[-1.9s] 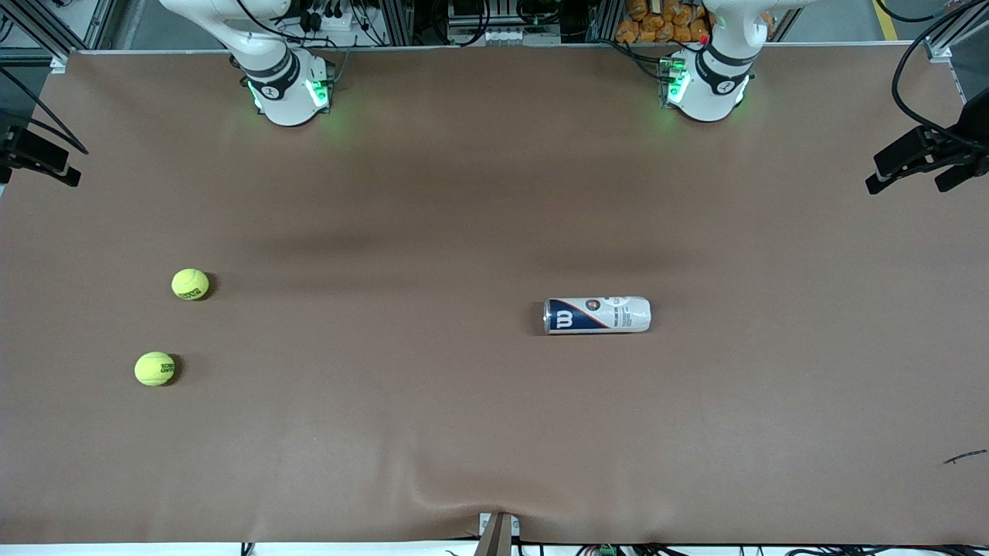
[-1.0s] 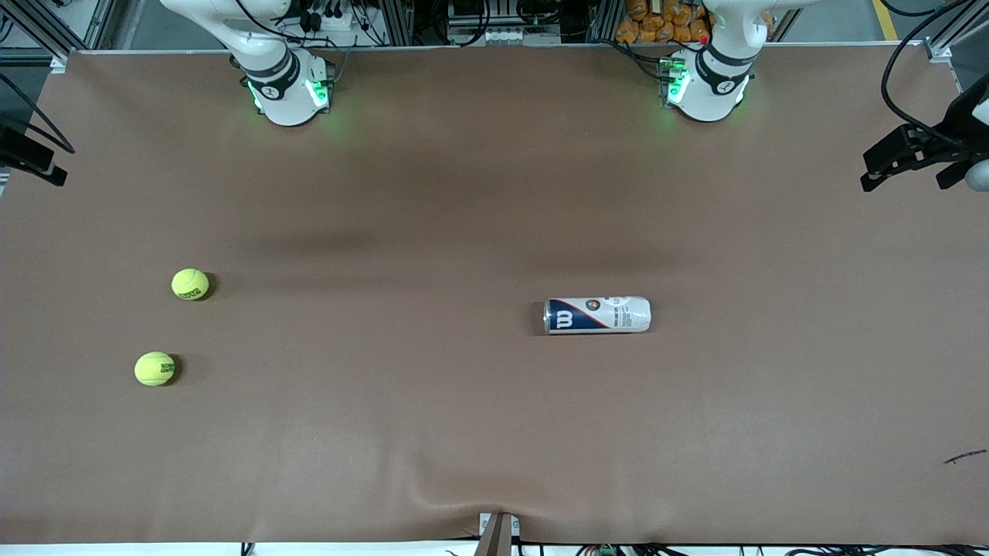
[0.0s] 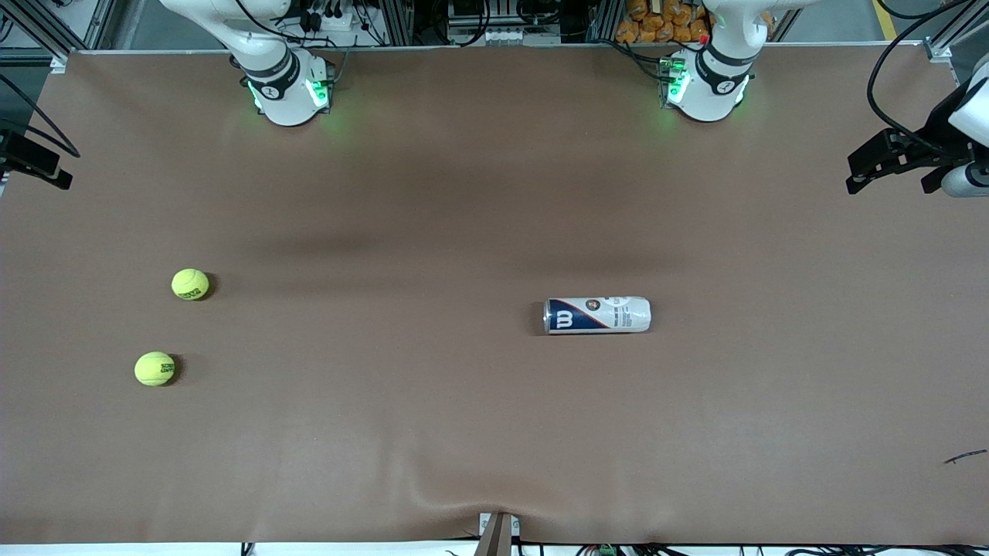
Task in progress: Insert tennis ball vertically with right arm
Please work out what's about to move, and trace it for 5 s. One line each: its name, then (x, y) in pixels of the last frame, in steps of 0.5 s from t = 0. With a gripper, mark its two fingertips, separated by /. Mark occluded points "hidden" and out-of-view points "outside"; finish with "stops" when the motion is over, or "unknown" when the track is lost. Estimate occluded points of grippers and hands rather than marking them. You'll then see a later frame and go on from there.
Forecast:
robot's left gripper: (851, 189)/(921, 187) (853, 185)/(922, 183) (852, 185)/(922, 183) (852, 185)/(922, 183) (845, 186)/(914, 185) (778, 226)/(841, 232) (725, 240)/(786, 252) (703, 246)/(760, 265) (687, 256)/(730, 290) (652, 260)/(680, 299) (608, 274)/(624, 315)

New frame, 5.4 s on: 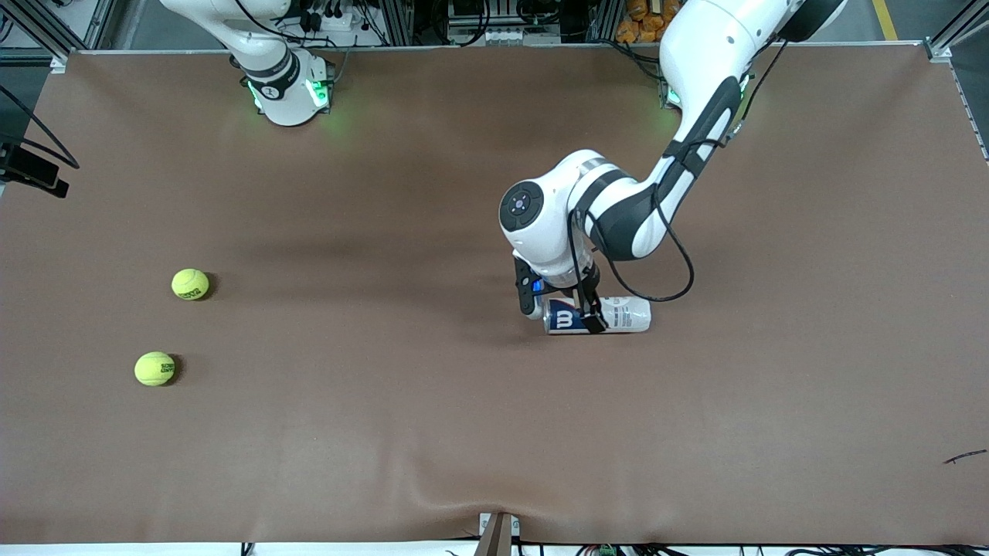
white and blue tennis ball can: (596, 315) (596, 315) (596, 315) (597, 314) (598, 314) (598, 314) (598, 314) (581, 317) (539, 327) (509, 349) (470, 344)
robot's left gripper: (594, 283)/(603, 324) (588, 283)/(592, 324) (589, 287)/(588, 327) (590, 287)/(589, 327) (601, 293)/(602, 332) (599, 293)/(601, 331) (602, 299)/(603, 328) (591, 304)/(594, 333) (538, 317)/(545, 344) (504, 341)/(520, 367) (459, 340)/(480, 367)
robot's right gripper: outside/(63, 191) outside/(63, 191) outside/(64, 192) outside/(65, 194) (32, 249)/(92, 255) (102, 312)/(157, 313) (92, 345)/(144, 344) (118, 369)/(163, 369) (132, 363)/(174, 364) (139, 369)/(177, 371) (142, 369)/(175, 371)

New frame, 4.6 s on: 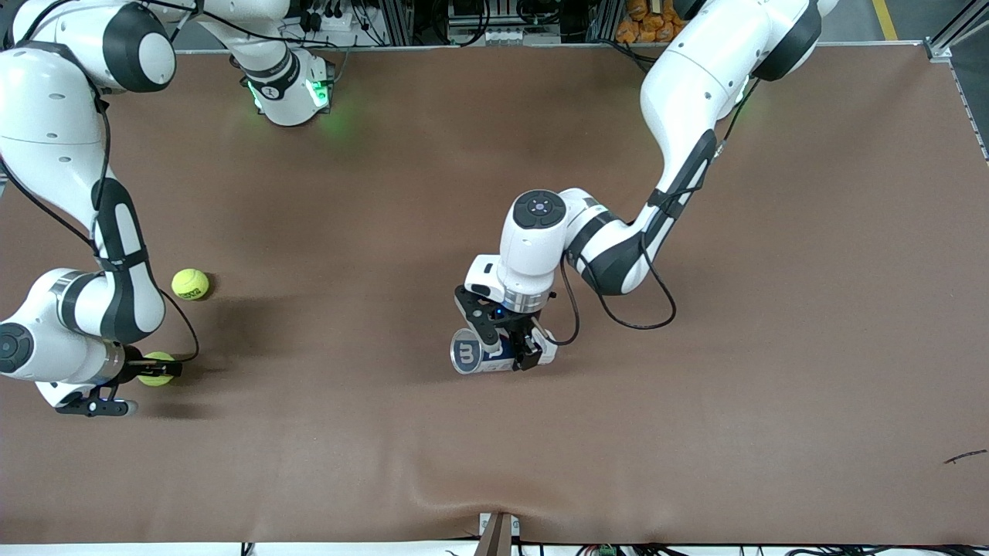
white and blue tennis ball can: (504, 349) (461, 342) (442, 338) (448, 339) (457, 340) (457, 340) (454, 336) stops
yellow tennis ball: (156, 368) (157, 366) (157, 366) (177, 355) (242, 346) (353, 344) (390, 336) (427, 327) (446, 325) (447, 331) (448, 335)
robot's left gripper: (499, 341)/(516, 367) (448, 339)/(469, 367) (427, 335)/(448, 364) (433, 338)/(454, 365) (441, 339)/(462, 364) (441, 337)/(462, 363) (437, 333)/(457, 359) (433, 330)/(454, 355) stops
robot's right gripper: (142, 369)/(176, 371) (142, 370)/(174, 371) (148, 368)/(176, 370) (162, 352)/(188, 360) (236, 342)/(262, 357) (350, 340)/(371, 363) (420, 322)/(440, 347) (436, 312)/(457, 337) (426, 304)/(455, 338) (310, 302)/(349, 329) (226, 290)/(266, 306)

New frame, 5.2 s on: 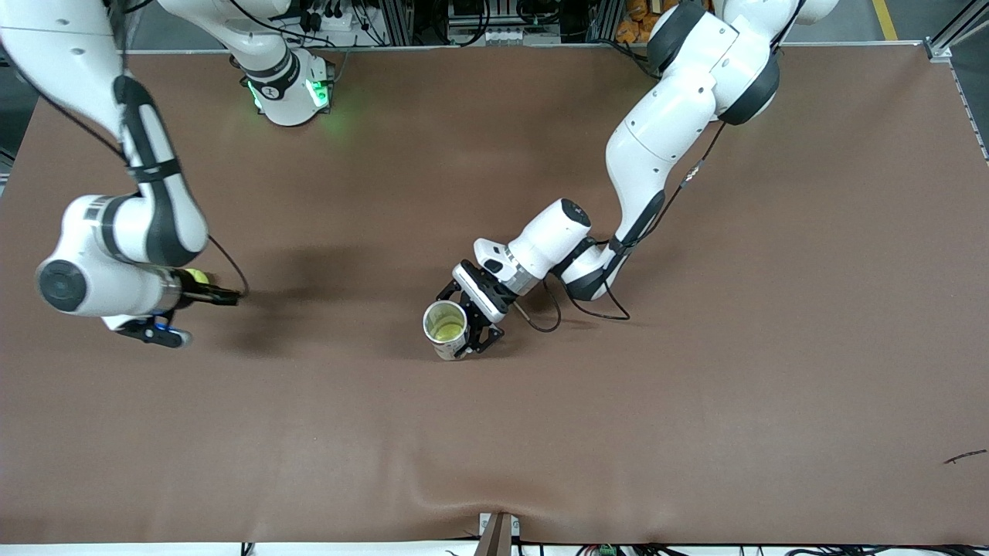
yellow tennis ball: (190, 284) (190, 284) (190, 284) (183, 290) (177, 295) (208, 310) (279, 322) (348, 321) (418, 320) (444, 325) (445, 328)
robot's right gripper: (194, 285)/(234, 295) (161, 276)/(199, 275) (174, 279)/(211, 277) (173, 286)/(211, 283) (179, 284)/(205, 282) (186, 319)/(216, 317) (290, 318)/(321, 328) (379, 300)/(407, 320) (414, 311)/(439, 335) (430, 297)/(464, 326) (373, 316)/(410, 343)

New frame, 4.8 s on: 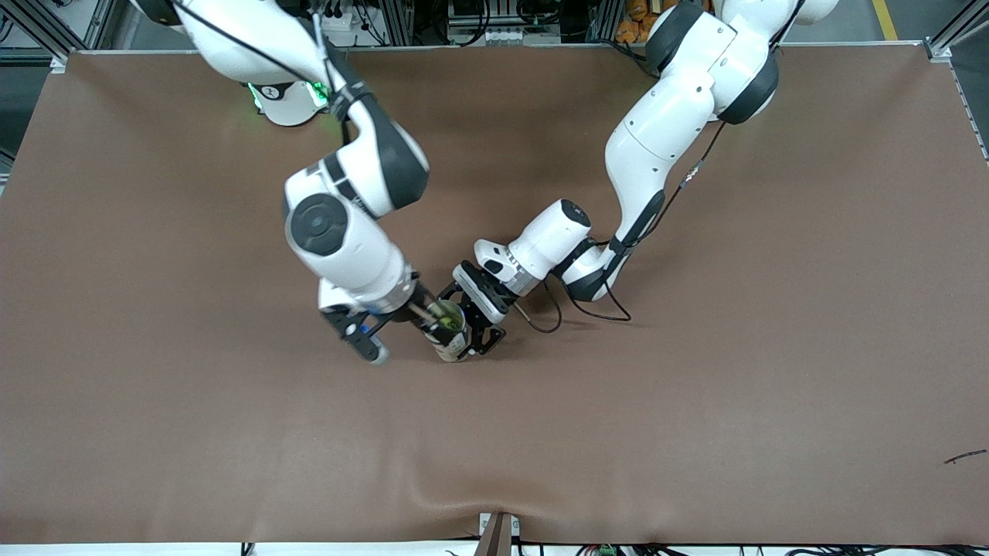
robot's left gripper: (433, 326)/(457, 356) (437, 324)/(463, 357) (453, 313)/(478, 344) (470, 316)/(496, 346) (506, 330)/(536, 358) (552, 370)/(588, 395) (583, 401)/(624, 424) (618, 423)/(663, 445) (675, 432)/(728, 451) (701, 388)/(758, 401) (726, 332)/(782, 339)
robot's right gripper: (413, 307)/(447, 337) (299, 328)/(340, 348) (177, 281)/(221, 291) (70, 221)/(121, 225) (20, 191)/(81, 193) (20, 191)/(84, 193) (28, 195)/(92, 195) (34, 203)/(99, 202) (11, 200)/(76, 203) stops

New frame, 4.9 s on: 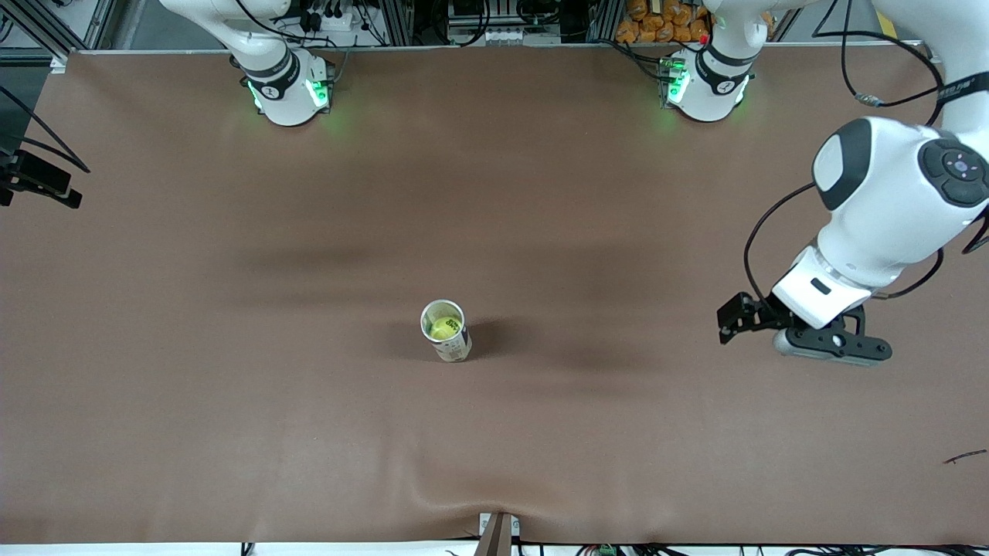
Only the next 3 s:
robot's left gripper: (724, 342)/(780, 351) (741, 301)/(799, 306) (777, 270)/(838, 273) (815, 255)/(877, 254) (825, 246)/(889, 245) (842, 214)/(911, 213) (859, 197)/(925, 192)
robot's right gripper: (13, 200)/(77, 202) (18, 198)/(82, 199) (31, 196)/(95, 196) stops

